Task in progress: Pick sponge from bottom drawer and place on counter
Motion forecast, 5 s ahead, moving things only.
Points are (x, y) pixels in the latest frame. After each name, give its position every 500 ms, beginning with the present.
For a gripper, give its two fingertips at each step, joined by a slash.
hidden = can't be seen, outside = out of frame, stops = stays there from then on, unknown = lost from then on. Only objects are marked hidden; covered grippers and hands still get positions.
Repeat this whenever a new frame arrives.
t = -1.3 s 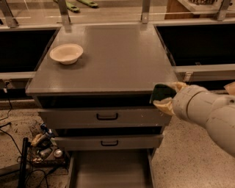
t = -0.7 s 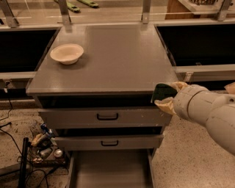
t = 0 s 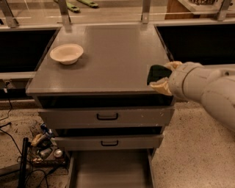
green and yellow sponge: (161, 76) (155, 68) (145, 60) (135, 55) (128, 55) (124, 57) (121, 59) (118, 62) (115, 64) (114, 65) (111, 70)
robot gripper: (150, 84)/(158, 69) (144, 77)/(152, 61) (134, 69)/(142, 53) (124, 63)/(131, 48) (117, 62)/(123, 47) (114, 64)/(119, 50) (111, 66)/(116, 52) (108, 69)/(113, 55) (106, 71)/(110, 58) (105, 72)/(109, 58) (102, 76)/(106, 62)

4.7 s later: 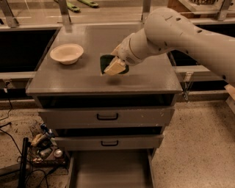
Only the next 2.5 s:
green and yellow sponge: (114, 65) (110, 71) stops
robot gripper: (104, 72)/(108, 59) (101, 77)/(105, 63) (100, 77)/(105, 64) (100, 77)/(105, 64) (101, 77)/(105, 63) (101, 82)/(109, 56)

